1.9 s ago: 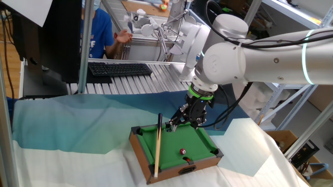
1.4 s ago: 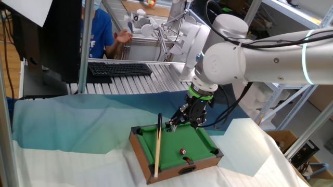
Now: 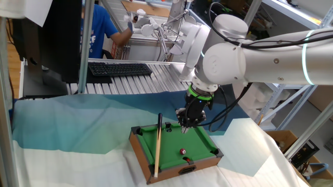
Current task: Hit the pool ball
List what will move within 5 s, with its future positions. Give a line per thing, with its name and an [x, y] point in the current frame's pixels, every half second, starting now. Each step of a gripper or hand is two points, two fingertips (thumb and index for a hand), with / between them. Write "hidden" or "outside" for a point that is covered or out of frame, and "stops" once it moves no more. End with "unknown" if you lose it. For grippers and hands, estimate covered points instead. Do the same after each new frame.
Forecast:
human hand on the right: [130, 19]/[135, 15] [130, 18]/[135, 15] [130, 18]/[135, 15] [130, 17]/[134, 14] [129, 17]/[133, 13] [126, 16]/[131, 12] [125, 16]/[129, 12] [122, 17]/[127, 13] [121, 17]/[126, 13] stops
gripper: [181, 133]/[183, 133] [182, 133]/[182, 133] [182, 133]/[182, 133] [182, 133]/[182, 133] [181, 132]/[181, 132] [173, 126]/[173, 126] [167, 122]/[167, 122] [163, 121]/[163, 121] [158, 119]/[158, 119] [159, 120]/[159, 120] [156, 121]/[160, 123]

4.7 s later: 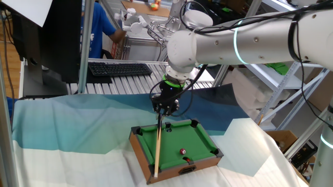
human hand on the right: [120, 18]/[125, 14] [121, 19]/[125, 15] [121, 20]/[125, 16] [121, 21]/[126, 18] [121, 22]/[126, 19] [121, 22]/[126, 19] [121, 21]/[127, 18] [125, 15]/[130, 11] [127, 12]/[132, 8] stops
gripper: [156, 120]/[159, 121] [154, 123]/[162, 126] [154, 125]/[162, 128] [157, 128]/[161, 130] [155, 128]/[163, 131] [155, 129]/[163, 132] [155, 129]/[163, 132] [155, 129]/[163, 132] [155, 129]/[164, 131] [151, 131]/[159, 133] [152, 131]/[161, 133]

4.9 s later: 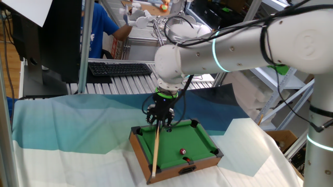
wooden cue stick with black handle: [157, 144] [157, 144] [158, 144] [161, 144] [164, 141] [168, 135] stops
human hand on the right: [126, 12]/[131, 9] [127, 13]/[132, 9] [127, 14]/[133, 10] [128, 12]/[134, 8] [129, 10]/[135, 6] [130, 7]/[135, 4] [130, 8]/[135, 5] [130, 10]/[136, 6] [132, 14]/[138, 11] [133, 17]/[139, 14] [132, 18]/[138, 16]
gripper: [151, 131]/[159, 133] [153, 131]/[162, 133] [155, 132]/[161, 134] [157, 132]/[161, 133] [161, 128]/[165, 129] [163, 120]/[166, 120] [159, 121]/[163, 122] stops

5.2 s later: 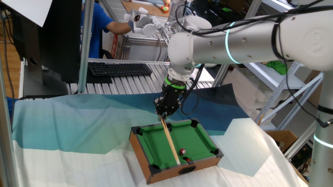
wooden cue stick with black handle: [168, 134] [168, 134] [168, 133] [169, 119] [171, 109] [168, 105] [166, 105] [166, 106] [166, 107] [166, 109] [167, 110]
human hand on the right: [131, 19]/[137, 16] [131, 18]/[137, 16] [131, 18]/[137, 15] [132, 12]/[139, 9] stops
gripper: [159, 121]/[162, 121] [159, 126]/[162, 126] [159, 120]/[162, 120] [159, 106]/[162, 106] [161, 98]/[164, 98] [159, 95]/[162, 95] [157, 95]/[160, 95] [157, 95]/[160, 95] [157, 95]/[159, 95] [158, 97]/[161, 97] [159, 98]/[161, 98]

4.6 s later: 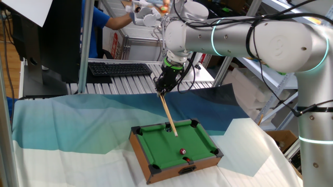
wooden cue stick with black handle: [166, 110] [167, 111] [168, 112] [168, 115] [168, 117] [168, 117] [169, 116] [169, 121] [169, 123] [168, 114] [166, 104]
human hand on the right: [132, 10]/[138, 7] [132, 11]/[139, 8] [133, 11]/[139, 8] [132, 12]/[139, 9] [132, 13]/[138, 10] [132, 13]/[138, 10] [132, 13]/[138, 10] [132, 16]/[138, 13] [132, 18]/[138, 15] [131, 12]/[138, 9] [132, 10]/[138, 7]
gripper: [158, 98]/[161, 98] [159, 98]/[162, 98] [159, 98]/[162, 98] [159, 102]/[161, 102] [159, 103]/[162, 103] [160, 103]/[162, 103] [159, 103]/[162, 103] [159, 105]/[162, 105] [159, 116]/[161, 115] [158, 102]/[160, 102] [157, 96]/[160, 96]

